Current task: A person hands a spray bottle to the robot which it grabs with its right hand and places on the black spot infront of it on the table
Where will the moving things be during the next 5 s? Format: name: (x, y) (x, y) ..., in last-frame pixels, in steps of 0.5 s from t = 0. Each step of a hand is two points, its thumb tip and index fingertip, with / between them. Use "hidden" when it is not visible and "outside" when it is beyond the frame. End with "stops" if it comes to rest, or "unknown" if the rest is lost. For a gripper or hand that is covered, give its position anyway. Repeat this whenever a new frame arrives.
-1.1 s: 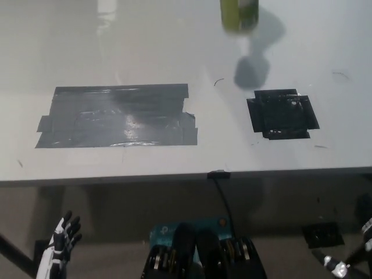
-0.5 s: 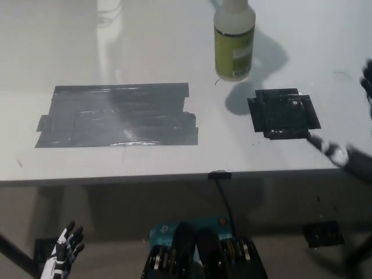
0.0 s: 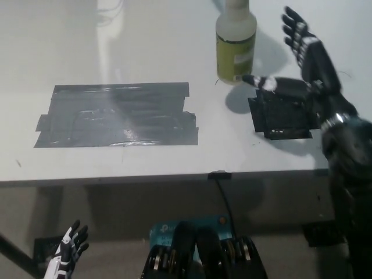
spray bottle with green label: (236, 34) (231, 36) (217, 33) (221, 23) (242, 25) (269, 37) (294, 64) (304, 71) (299, 75) (292, 76) (292, 77)
left robot hand: (70, 228)/(78, 221) (74, 228)/(82, 221) (76, 229)/(84, 221) (76, 227)/(85, 220) (76, 227)/(85, 220) (76, 228)/(84, 221) (75, 233)/(83, 225) (74, 235)/(83, 228) stops
right robot hand: (242, 78)/(286, 8) (198, 45)/(242, 0) (191, 51)/(222, 7) (198, 43)/(222, 11) (217, 40)/(241, 20) (244, 49)/(269, 35) (267, 79)/(291, 68) (276, 86)/(299, 77) (275, 97)/(296, 80) (268, 109)/(295, 82) (266, 121)/(300, 83)

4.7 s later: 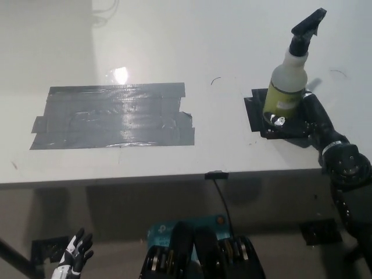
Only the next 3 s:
left robot hand: (75, 236)/(83, 228) (74, 238)/(82, 231) (74, 239)/(83, 231) (73, 240)/(82, 232) (75, 232)/(84, 225) (76, 231)/(85, 224) (81, 230)/(90, 223)
right robot hand: (264, 115)/(295, 83) (267, 126)/(304, 83) (277, 119)/(313, 76) (301, 134)/(335, 87) (317, 206)/(352, 145) (306, 229)/(314, 213) (298, 245)/(296, 231)

